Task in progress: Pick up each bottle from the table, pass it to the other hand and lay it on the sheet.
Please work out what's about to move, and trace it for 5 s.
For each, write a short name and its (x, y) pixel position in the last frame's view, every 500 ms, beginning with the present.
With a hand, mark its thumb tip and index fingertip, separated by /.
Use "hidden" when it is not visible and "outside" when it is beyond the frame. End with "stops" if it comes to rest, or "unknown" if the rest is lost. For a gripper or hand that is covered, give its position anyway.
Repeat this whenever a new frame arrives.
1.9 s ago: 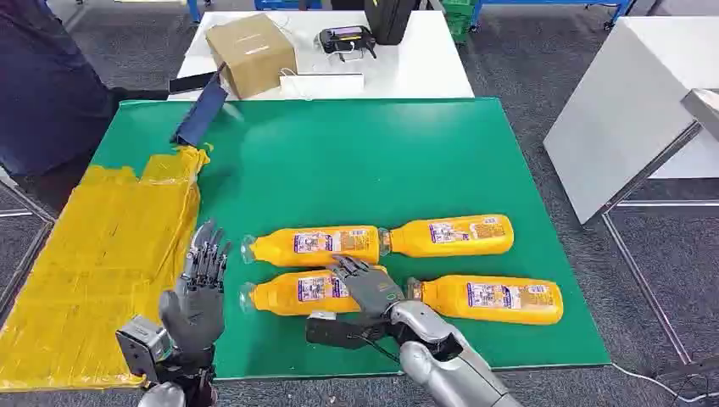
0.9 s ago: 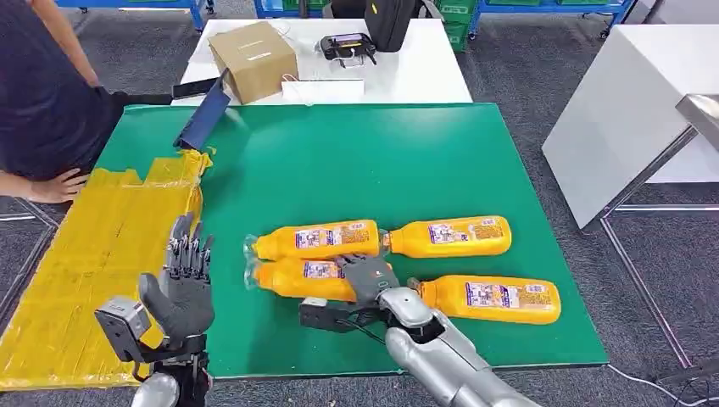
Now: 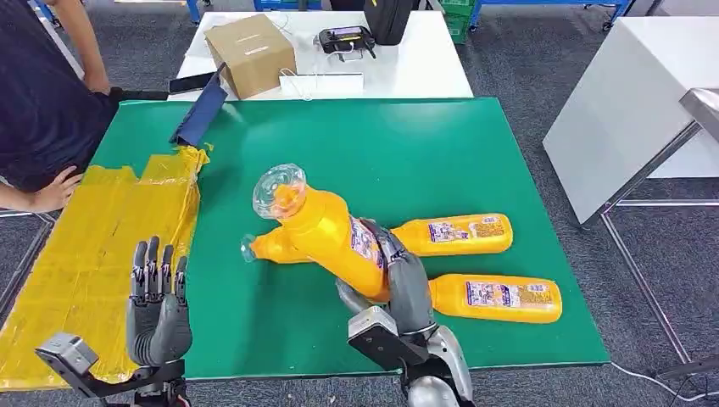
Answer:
orange juice bottle: (331, 237) (292, 262) (227, 306) (225, 314) (229, 290) (197, 248) (180, 244) (166, 252) (154, 261) (122, 267) (62, 267)
orange juice bottle: (315, 241) (315, 241) (315, 241) (315, 241) (315, 241) (315, 241) (315, 241) (315, 241) (315, 241) (319, 239) (330, 236)
orange juice bottle: (449, 236) (449, 236) (449, 236) (449, 236) (449, 236) (449, 236) (449, 235) (448, 234) (447, 233) (452, 233) (464, 233)
left robot hand: (169, 301)/(140, 242) (209, 317)/(170, 238) (220, 332)/(184, 239) (238, 335)/(193, 273) (249, 306)/(202, 254) (233, 261)/(188, 216) (212, 261)/(197, 213) (195, 270)/(199, 220) (182, 278)/(192, 228) (161, 270)/(184, 219) (129, 235)/(172, 184)
right robot hand: (338, 282)/(358, 220) (311, 304)/(322, 239) (273, 343)/(262, 278) (270, 350)/(257, 284) (291, 331)/(284, 260) (327, 303)/(331, 230) (353, 258)/(355, 198) (357, 239)/(354, 189) (348, 241)/(340, 196) (346, 246)/(338, 204) (356, 257)/(352, 215)
human hand on the left: (75, 168)/(83, 175) (76, 166)/(83, 174) (76, 166)/(83, 174) (76, 166)/(83, 174) (76, 166)/(83, 174) (76, 166)/(83, 174) (76, 166)/(82, 174) (74, 161)/(82, 164) (71, 152)/(81, 148) (59, 164)/(70, 162) (32, 207)/(44, 223)

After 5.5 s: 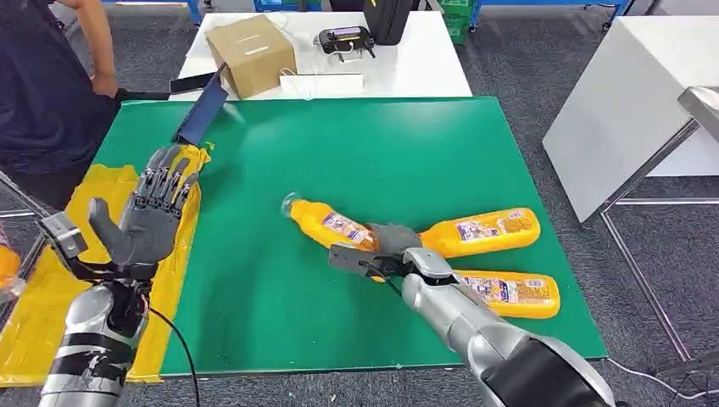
orange juice bottle: (2, 268) (54, 116) (152, 121) stops
orange juice bottle: (342, 233) (354, 152) (301, 163) (197, 265) (189, 280) (187, 269) (183, 258) (170, 274) (159, 287) stops
left robot hand: (97, 201)/(161, 150) (98, 242)/(138, 173) (138, 259)/(138, 182) (185, 283)/(178, 195) (194, 303)/(183, 231) (204, 295)/(195, 233) (203, 283)/(200, 228) (184, 297)/(187, 244) (165, 305)/(175, 252) (145, 291)/(160, 228) (125, 276)/(146, 205)
right robot hand: (365, 268)/(366, 226) (362, 214)/(384, 166) (313, 229)/(340, 171) (247, 319)/(245, 250) (238, 334)/(240, 266) (267, 329)/(271, 256) (322, 324)/(326, 243) (373, 338)/(383, 255) (422, 348)/(435, 265) (457, 342)/(470, 269) (493, 336)/(505, 272)
human hand on the left: (5, 250)/(18, 283) (65, 130)/(97, 155) (155, 150)/(170, 168) (127, 116)/(135, 127) (128, 117)/(136, 129) (128, 117)/(136, 129) (128, 117)/(136, 130) (128, 118)/(137, 131) (129, 131)/(131, 146) (136, 189)/(103, 219) (142, 248)/(75, 291)

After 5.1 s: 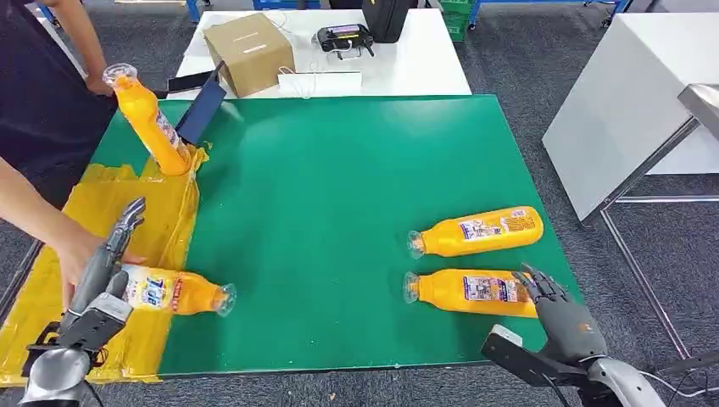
orange juice bottle: (157, 290) (110, 260) hidden (75, 118) (112, 129) stops
orange juice bottle: (484, 292) (484, 292) (484, 292) (482, 294) (470, 292) (446, 282) (419, 265) (368, 218) (316, 237) (264, 257) (222, 272)
left robot hand: (121, 273)/(143, 200) (120, 268)/(146, 189) (122, 264)/(148, 183) (133, 246)/(161, 166) (138, 238)/(178, 159) (114, 261)/(172, 183) (108, 280)/(169, 198) (167, 282)/(174, 190) (195, 289)/(193, 192) (222, 296)/(213, 194) (243, 301)/(226, 200)
right robot hand: (500, 335)/(512, 273) (499, 319)/(520, 263) (498, 312)/(515, 259) (494, 317)/(500, 274) (483, 318)/(486, 275) (456, 323)/(466, 270) (426, 318)/(444, 254) (374, 275)/(398, 206) (339, 289)/(349, 220) (303, 302)/(300, 234) (275, 313)/(260, 245)
human hand on the left: (144, 260)/(70, 306) (88, 234)/(70, 268) outside (76, 140)/(98, 164) (97, 152)/(103, 181) (88, 171)/(86, 191) (81, 184)/(74, 198) stops

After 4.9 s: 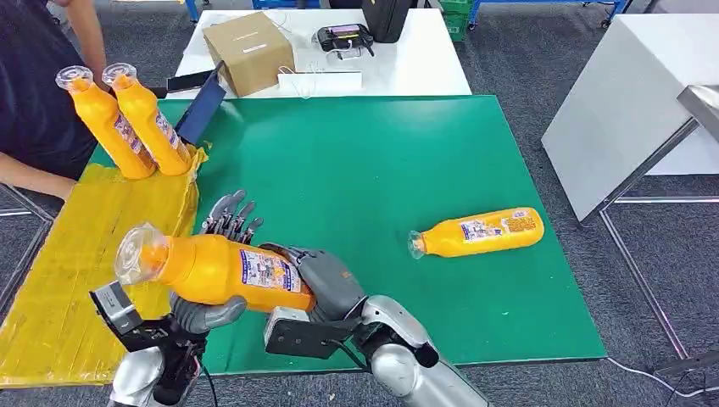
orange juice bottle: (222, 272) (221, 273) (224, 268) (194, 246) (148, 245) (127, 278) (127, 288) (133, 288) (135, 288) (47, 264) (23, 176)
left robot hand: (244, 301)/(228, 196) (242, 301)/(219, 218) (253, 293)/(216, 228) (227, 273)/(202, 212) (180, 272)/(179, 217) (164, 299)/(165, 253) (164, 304)/(172, 241) (174, 287)/(189, 224) (116, 202)/(146, 148) (89, 187)/(137, 126) (86, 193)/(137, 127)
right robot hand: (275, 313)/(261, 245) (272, 314)/(259, 246) (278, 315)/(270, 244) (325, 309)/(329, 233) (404, 296)/(415, 221) (477, 272)/(486, 203) (482, 261)/(491, 199) (490, 259)/(501, 200) (517, 256)/(527, 217) (530, 252)/(546, 216) (517, 250)/(530, 211)
human hand on the left: (79, 182)/(72, 198) (79, 182)/(72, 198) (79, 182)/(72, 197) (79, 181)/(72, 197) (78, 181)/(71, 197) (78, 182)/(71, 198) (79, 181)/(72, 197) (79, 178)/(72, 191) (85, 241)/(60, 292) (43, 234)/(18, 270) (36, 160)/(36, 203)

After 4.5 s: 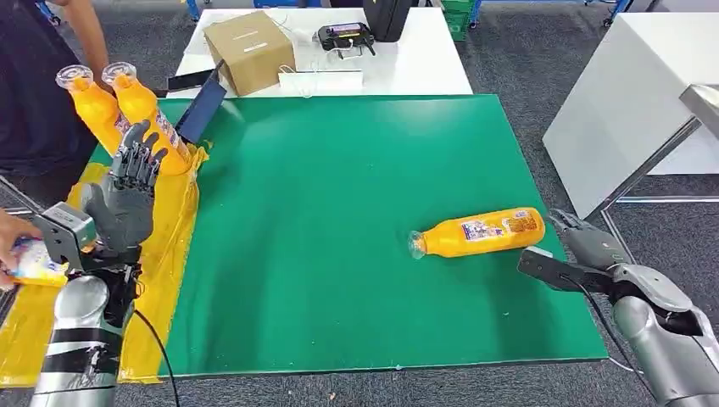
orange juice bottle: (47, 264) (23, 176) (54, 129) (81, 121) stops
orange juice bottle: (480, 233) (480, 233) (480, 233) (479, 233) (477, 233) (471, 245) (469, 239) (421, 154) (356, 162) (309, 201) (262, 240)
left robot hand: (89, 187)/(137, 126) (86, 193)/(137, 127) (82, 198)/(136, 127) (78, 200)/(133, 127) (69, 194)/(126, 122) (69, 187)/(126, 116) (84, 189)/(143, 126) (84, 210)/(151, 148) (142, 250)/(171, 159) (167, 273)/(178, 173) (192, 297)/(186, 187)
right robot hand: (530, 252)/(546, 216) (517, 250)/(530, 211) (506, 248)/(517, 209) (500, 247)/(507, 207) (494, 247)/(498, 206) (492, 263)/(485, 217) (490, 263)/(492, 225) (426, 205)/(455, 157) (362, 216)/(393, 159) (331, 248)/(346, 185) (301, 281)/(300, 212)
human hand on the left: (43, 234)/(18, 270) (36, 160)/(36, 203) (69, 143)/(84, 173) (85, 153)/(89, 171) (82, 168)/(74, 183) (83, 179)/(75, 192) stops

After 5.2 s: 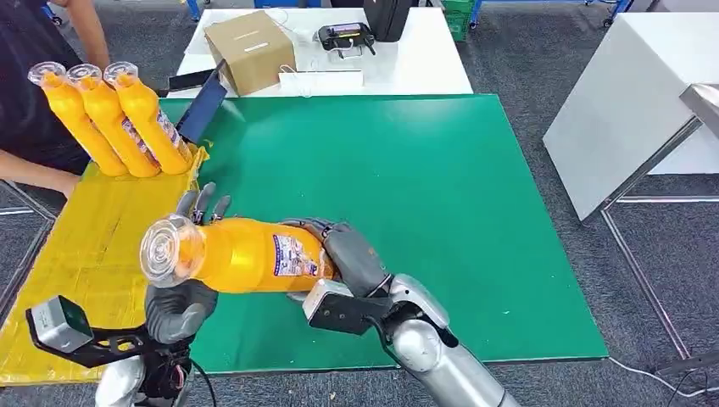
orange juice bottle: (243, 255) (236, 266) (244, 253) (262, 224) (241, 231) (209, 251) (199, 257) (198, 257) (170, 257) (142, 257) (151, 284)
left robot hand: (202, 307)/(189, 192) (201, 306)/(188, 191) (204, 304)/(187, 190) (211, 302)/(186, 189) (220, 296)/(195, 182) (228, 291)/(207, 177) (232, 291)/(206, 190) (234, 292)/(200, 214) (197, 289)/(180, 221) (160, 287)/(160, 229) (174, 304)/(180, 255)
right robot hand: (289, 293)/(281, 223) (286, 302)/(275, 232) (289, 293)/(283, 225) (296, 271)/(301, 206) (281, 277)/(282, 213) (262, 293)/(252, 229) (255, 297)/(245, 235) (254, 298)/(247, 237) (361, 311)/(355, 233) (467, 324)/(463, 229) (486, 302)/(463, 216)

